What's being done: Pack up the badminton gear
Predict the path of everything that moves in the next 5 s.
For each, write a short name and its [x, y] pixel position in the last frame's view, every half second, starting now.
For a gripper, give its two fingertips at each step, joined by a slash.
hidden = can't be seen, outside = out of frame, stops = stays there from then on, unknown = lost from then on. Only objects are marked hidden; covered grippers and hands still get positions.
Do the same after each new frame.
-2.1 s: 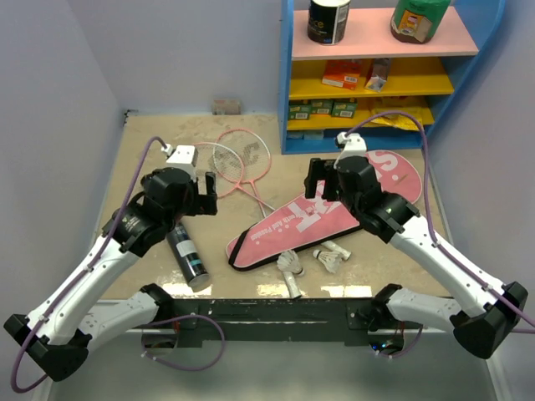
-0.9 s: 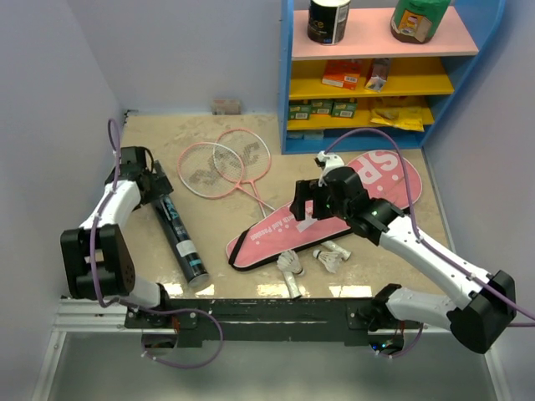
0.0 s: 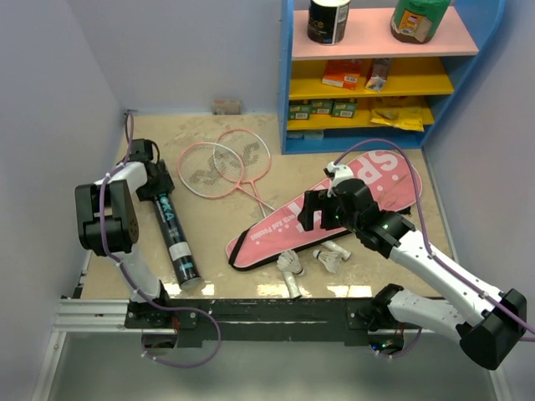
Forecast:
black shuttlecock tube: [172, 231] [181, 215] [206, 198] [239, 231] [240, 254] [242, 257] [243, 257] [241, 260] [240, 262] [236, 263] [234, 262]
clear plastic tube lid: hidden hidden hidden [288, 192] [296, 229] [298, 234] [301, 231] [301, 232] [299, 232] [302, 223] [327, 205]
robot's left gripper: [151, 199]/[169, 192] [172, 179]/[192, 176] [224, 144]/[243, 153] [278, 201]/[287, 222] [282, 227]/[286, 253] [288, 231]/[292, 256] [292, 229]/[297, 254] [290, 234]/[295, 257] [289, 235]/[295, 258] [280, 232]/[287, 256] [276, 229]/[284, 253]
robot's right gripper: [299, 217]/[326, 212] [299, 217]/[325, 212] [307, 201]/[336, 195] [316, 221]/[337, 206] [314, 243]/[323, 230] [300, 241]/[307, 231] [295, 240]/[302, 231] [295, 239]/[298, 236] [297, 237]/[297, 237] [302, 223]/[302, 223] [321, 200]/[321, 200]

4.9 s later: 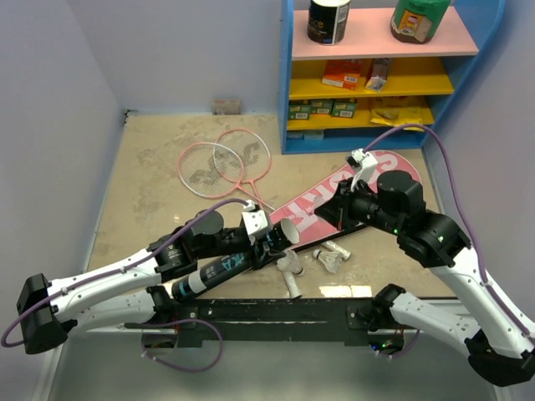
black shuttlecock tube: [235, 262] [230, 261] [227, 261] [226, 261] [226, 261] [226, 261] [226, 261] [227, 261] [223, 262] stops
clear plastic tube lid: [316, 209] [357, 195] [367, 194] [369, 194] [369, 194] [369, 194] [369, 194] [369, 194] hidden [369, 194] [369, 194]
white shuttlecock: [328, 260] [328, 260] [328, 260] [328, 260] [328, 260] [328, 260] [328, 260] [328, 252] [328, 227] [317, 225] [299, 233]
robot's left gripper: [278, 230]/[285, 254] [270, 225]/[280, 248] [263, 225]/[274, 248] [264, 226]/[273, 249] [264, 226]/[274, 250] [264, 227]/[274, 250] [264, 227]/[273, 250] [265, 227]/[275, 251] [268, 229]/[277, 251] [267, 237]/[274, 260] [273, 239]/[277, 263]
robot's right gripper: [316, 209]/[316, 209] [357, 190]/[357, 190] [364, 184]/[365, 185] [355, 170]/[372, 178] [331, 230]/[347, 235] [328, 258]/[343, 264] [325, 254]/[334, 261] [328, 251]/[328, 251] [337, 220]/[337, 220] [323, 229]/[323, 229] [308, 231]/[308, 231]

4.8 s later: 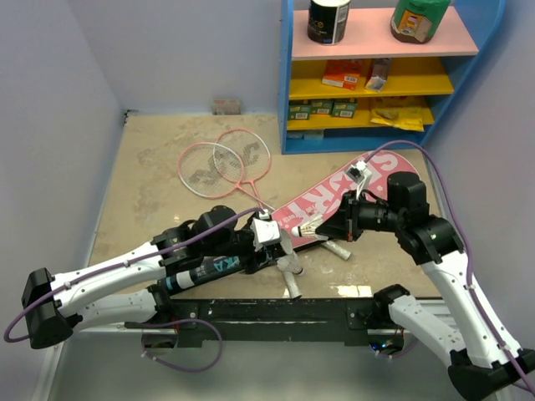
black shuttlecock tube: [224, 265] [223, 266] [220, 269] [221, 270] [221, 266] [214, 254] [208, 246] [207, 246] [208, 246] [215, 251] [220, 260]
white shuttlecock: [308, 229] [284, 240] hidden hidden hidden hidden hidden hidden hidden hidden hidden
white shuttlecock: [290, 262] [290, 262] [290, 262] [290, 262] [290, 262] [290, 262] [290, 262] [290, 263] [291, 259] [295, 239] [291, 235]
robot's left gripper: [271, 239]/[276, 263] [273, 240]/[277, 264] [270, 246]/[272, 271] [265, 249]/[267, 275] [270, 241]/[274, 267] [242, 209]/[257, 229] [229, 200]/[248, 217] [228, 199]/[247, 217] [228, 199]/[247, 217] [244, 209]/[260, 229] [266, 235]/[272, 260]
robot's right gripper: [317, 229]/[317, 229] [290, 241]/[290, 241] [260, 260]/[260, 260] [263, 259]/[269, 252] [294, 235]/[308, 229] [297, 252]/[316, 248] [285, 252]/[304, 248] [287, 255]/[303, 251] [296, 253]/[296, 253] [301, 226]/[301, 226] [304, 216]/[304, 216]

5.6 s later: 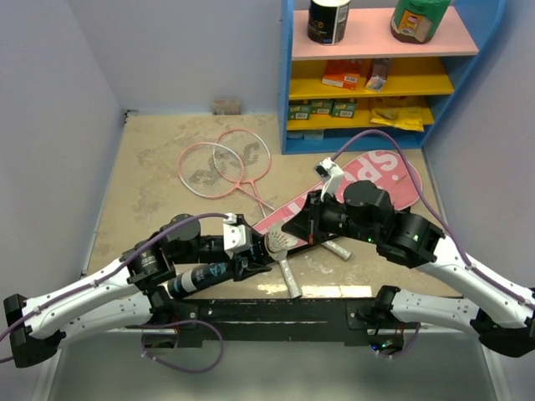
white shuttlecock: [279, 241] [273, 239] [269, 239] [273, 239] [276, 239] [274, 245] [275, 246] [273, 247] [270, 248] hidden hidden
robot's left gripper: [268, 241]/[271, 268] [263, 234]/[268, 261] [259, 235]/[265, 260] [263, 236]/[269, 261] [268, 233]/[273, 259] [268, 233]/[274, 258] [265, 235]/[270, 260] [267, 238]/[270, 265] [267, 241]/[269, 269] [260, 243]/[264, 268] [264, 241]/[268, 267]
robot's right gripper: [284, 226]/[284, 226] [277, 233]/[277, 233] [272, 234]/[272, 234] [277, 235]/[277, 235] [282, 232]/[282, 232] [277, 228]/[277, 228] [282, 231]/[282, 231] [288, 234]/[288, 234] [265, 241]/[265, 241] [253, 251]/[256, 249] [268, 246]/[282, 238]

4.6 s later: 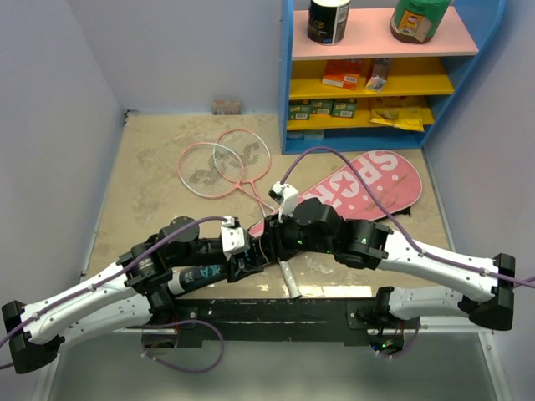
clear plastic tube lid: [369, 194] [369, 194] hidden [369, 194] [369, 194] [368, 190] [366, 185] [322, 203] [296, 226] [282, 238] [277, 240]
robot's left gripper: [260, 243]/[264, 269] [265, 239]/[269, 265] [266, 236]/[271, 261] stops
robot's right gripper: [252, 252]/[258, 248] [274, 241]/[290, 234] [328, 191]/[346, 194] [364, 182]/[379, 189] [360, 186]/[370, 190] [364, 191]/[364, 191] [362, 176]/[362, 176] [311, 192]/[311, 192] [293, 222]/[293, 222] [279, 242]/[279, 242] [274, 246]/[274, 246]

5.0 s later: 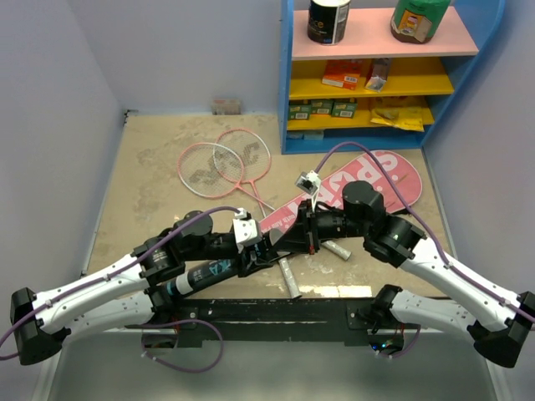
robot's right gripper: [273, 247]/[273, 247] [272, 247]/[272, 247] [277, 247]/[277, 247] [276, 244]/[276, 244] [274, 241]/[274, 241] [275, 245]/[275, 245] [274, 246]/[274, 246] [273, 249]/[273, 248] [270, 256]/[270, 248] [263, 244]/[266, 237] [270, 241]/[273, 234]

